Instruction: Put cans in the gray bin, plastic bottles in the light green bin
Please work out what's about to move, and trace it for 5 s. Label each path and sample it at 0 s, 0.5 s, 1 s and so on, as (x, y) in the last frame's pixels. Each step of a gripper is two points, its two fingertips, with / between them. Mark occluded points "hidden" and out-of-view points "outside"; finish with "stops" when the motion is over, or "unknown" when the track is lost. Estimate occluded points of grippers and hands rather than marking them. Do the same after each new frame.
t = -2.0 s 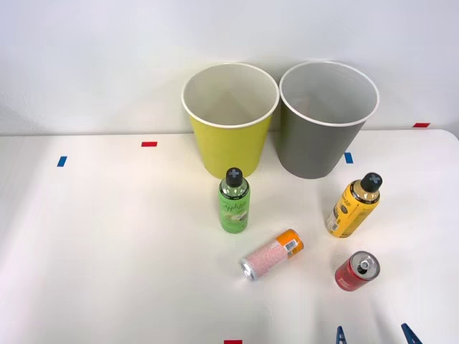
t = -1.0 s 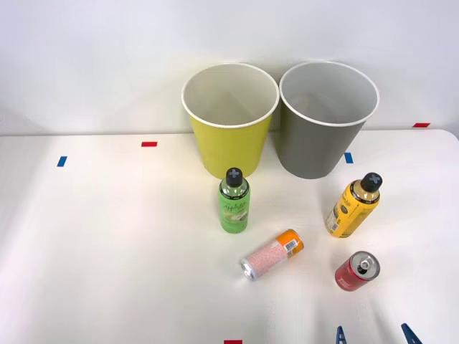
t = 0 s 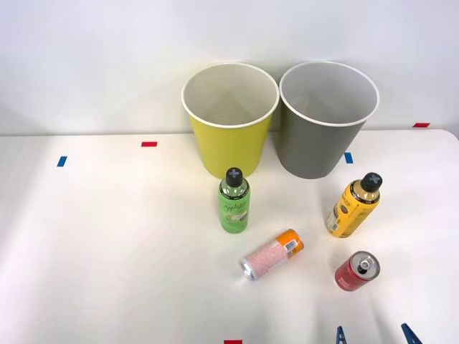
red soda can: (357, 271) (357, 271) (357, 271) (357, 271) (357, 271) (357, 271) (357, 271) (357, 271) (358, 270) (355, 264) (349, 251)
robot's right gripper: (343, 331)/(402, 328) (343, 331)/(402, 328) (343, 331)/(402, 328) (342, 332)/(401, 330) (351, 317)/(411, 320) (344, 302)/(401, 308) (332, 271)/(385, 275) (329, 251)/(379, 255) (337, 247)/(370, 249) (353, 249)/(355, 249) (355, 254)/(356, 254)

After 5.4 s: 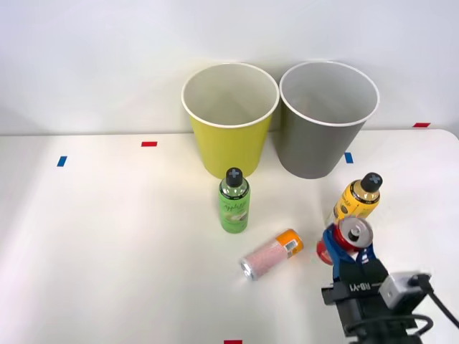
red soda can: (345, 241) (342, 172) (343, 112) (342, 82) (341, 71) (341, 60) hidden hidden hidden hidden hidden
robot's right gripper: (339, 217)/(340, 217) (338, 147)/(340, 147) (340, 93)/(341, 93) (339, 63)/(341, 63) (341, 43)/(343, 43) (338, 45)/(340, 45) (318, 39)/(358, 43) (314, 39)/(361, 43) (331, 43)/(382, 51) (359, 110)/(411, 121) (368, 190)/(423, 197)

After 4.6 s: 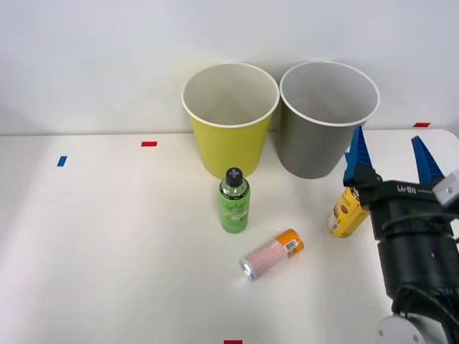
robot's right gripper: (362, 127)/(415, 137) (371, 203)/(427, 211) (378, 238)/(436, 246) (383, 259)/(443, 267) (366, 280)/(424, 285) (342, 290)/(395, 287) (331, 292)/(384, 289) (325, 293)/(378, 292) (330, 301)/(384, 301) (332, 303)/(385, 304) (332, 303)/(385, 304)

